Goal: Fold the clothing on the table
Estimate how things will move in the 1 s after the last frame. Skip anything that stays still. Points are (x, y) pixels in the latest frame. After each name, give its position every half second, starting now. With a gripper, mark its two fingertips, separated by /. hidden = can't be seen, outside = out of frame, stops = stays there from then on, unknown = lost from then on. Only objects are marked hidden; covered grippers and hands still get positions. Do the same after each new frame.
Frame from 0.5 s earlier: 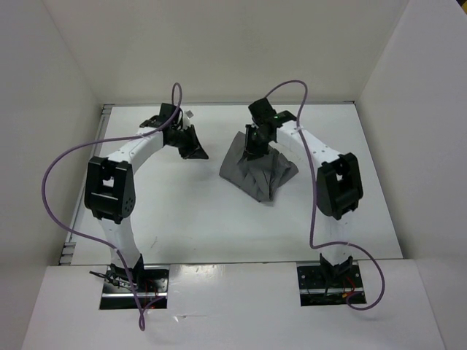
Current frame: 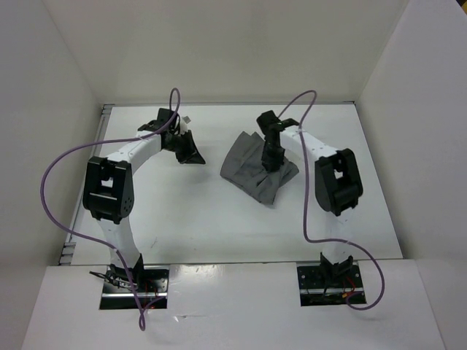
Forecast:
robot's left gripper: (205, 162)/(205, 162) (202, 164)/(205, 162) (192, 183)/(204, 178)
robot's right gripper: (269, 169)/(271, 169) (286, 170)/(295, 173) (295, 164)/(312, 177)

